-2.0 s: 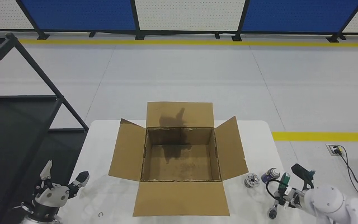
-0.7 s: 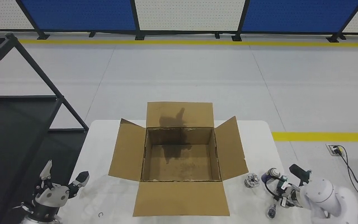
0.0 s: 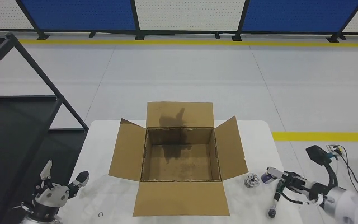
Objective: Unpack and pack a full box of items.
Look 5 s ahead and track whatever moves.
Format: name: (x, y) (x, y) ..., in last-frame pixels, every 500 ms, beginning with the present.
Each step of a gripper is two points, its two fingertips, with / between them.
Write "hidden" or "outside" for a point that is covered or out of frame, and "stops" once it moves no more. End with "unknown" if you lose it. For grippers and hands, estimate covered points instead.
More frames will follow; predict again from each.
robot's left gripper: (89, 174)/(47, 161) (89, 174)/(47, 161) (89, 174)/(47, 161) (89, 178)/(45, 165) (91, 181)/(46, 168) (92, 183)/(47, 170) stops
robot's right gripper: (267, 169)/(292, 181) (257, 175)/(277, 177) (271, 178)/(298, 185) (279, 180)/(313, 187) (273, 184)/(313, 192) (270, 187)/(310, 196) (267, 193)/(302, 202) (271, 195)/(290, 200) (270, 195)/(287, 200) (273, 194)/(291, 200) (272, 194)/(286, 200)

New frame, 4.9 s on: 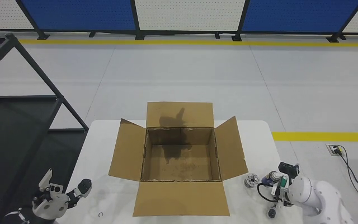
green-handled ratchet wrench: (277, 197) (281, 195) (294, 182) (302, 171) (285, 154) (249, 134) (233, 126) (195, 133) (183, 146) (182, 151) (182, 156)
robot's right gripper: (272, 194)/(288, 200) (278, 196)/(280, 197) (294, 183)/(296, 184) (301, 168)/(303, 169) (286, 157)/(289, 158) (237, 127)/(239, 127) (229, 126)/(232, 126) (192, 131)/(194, 130) (179, 142)/(181, 140) (177, 149)/(179, 147) (181, 159)/(183, 158)

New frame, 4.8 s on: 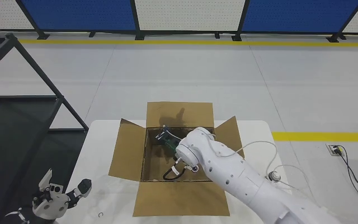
green-handled ratchet wrench: (181, 154) (185, 159) stops
robot's left gripper: (92, 183)/(47, 170) (92, 183)/(47, 170) (92, 183)/(47, 170) (92, 183)/(47, 170) (92, 183)/(47, 170) (92, 183)/(47, 170) (92, 182)/(47, 170) (99, 181)/(58, 167) stops
robot's right gripper: (179, 154)/(180, 153) (184, 161)/(185, 160) (184, 164)/(187, 161) (178, 167)/(191, 156) (174, 159)/(194, 142) (170, 155)/(193, 136) (169, 155)/(192, 136) (168, 152)/(189, 131) (174, 162)/(198, 136) (171, 159)/(196, 131) (229, 150)/(264, 125)

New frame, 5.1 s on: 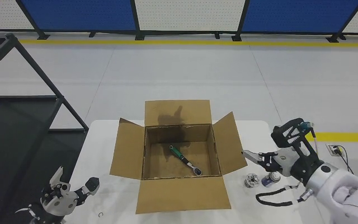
round silver metal part: (252, 180) (252, 180) (252, 180) (252, 180) (252, 180) (251, 181) (253, 177) (263, 150) (224, 145) (214, 145) (194, 145)
robot's right gripper: (241, 154)/(277, 129) (260, 169)/(294, 149) (247, 178)/(271, 154) (250, 186)/(268, 161) (247, 192)/(262, 165) (244, 192)/(259, 167) (247, 182)/(253, 173) (263, 150)/(275, 141) (222, 141)/(234, 128) (215, 146)/(226, 133) (186, 150)/(195, 138)

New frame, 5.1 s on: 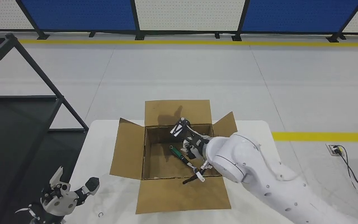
robot's right gripper: (184, 148)/(193, 137) (179, 151)/(189, 142) (179, 151)/(189, 142) (179, 151)/(189, 142) (179, 151)/(189, 142) (179, 151)/(189, 142) (182, 151)/(192, 143) (182, 150)/(193, 144) (182, 149)/(192, 143) (185, 148)/(195, 144) (178, 151)/(201, 141)

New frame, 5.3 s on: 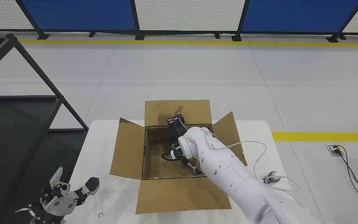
blue spray can: (271, 179) (271, 179) (271, 179) hidden hidden (271, 179) (271, 179) (271, 179) (265, 173) (244, 151) (224, 133)
robot's left gripper: (100, 181)/(58, 167) (100, 181)/(59, 167) (106, 188)/(63, 177) stops
robot's right gripper: (172, 147)/(198, 135) (166, 146)/(195, 131) (183, 148)/(219, 128) (191, 149)/(229, 130) (249, 146)/(291, 133) (286, 178)/(324, 174) (270, 189)/(300, 185) (260, 181)/(288, 177) (272, 172)/(279, 171) (269, 146)/(279, 143) (211, 131)/(221, 125)

